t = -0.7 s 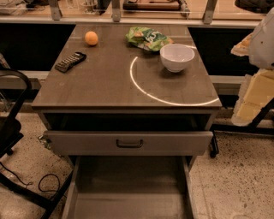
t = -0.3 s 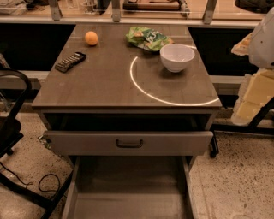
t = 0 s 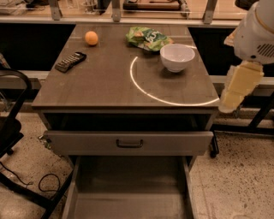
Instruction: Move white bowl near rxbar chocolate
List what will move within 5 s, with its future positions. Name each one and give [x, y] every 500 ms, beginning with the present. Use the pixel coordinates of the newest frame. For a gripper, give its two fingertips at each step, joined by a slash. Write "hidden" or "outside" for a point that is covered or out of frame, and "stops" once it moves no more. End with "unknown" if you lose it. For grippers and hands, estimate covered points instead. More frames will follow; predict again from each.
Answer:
white bowl: [177, 57] [177, 57] [177, 57] [177, 57] [177, 57] [177, 58] [176, 59] [176, 59] [172, 49] [161, 31] [132, 21]
robot gripper: [225, 109]/[226, 42] [211, 86]/[213, 30] [200, 80]/[201, 30] [190, 82]/[189, 36] [180, 85]/[177, 42] [176, 86]/[176, 53] [174, 79]/[174, 61] [173, 74]/[173, 64] [171, 64]/[172, 53] [163, 47]/[164, 35] [137, 37]/[138, 25]

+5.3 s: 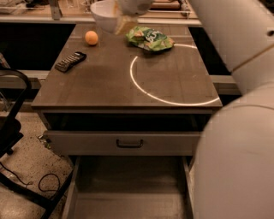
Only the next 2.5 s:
white bowl: [110, 17] [97, 29] [93, 41] [94, 50] [93, 53] [93, 52]
robot gripper: [117, 33]/[117, 21] [104, 45]/[104, 34] [99, 55]/[99, 45] [99, 63]/[98, 54] [99, 66]/[98, 57] [100, 68]/[98, 55]

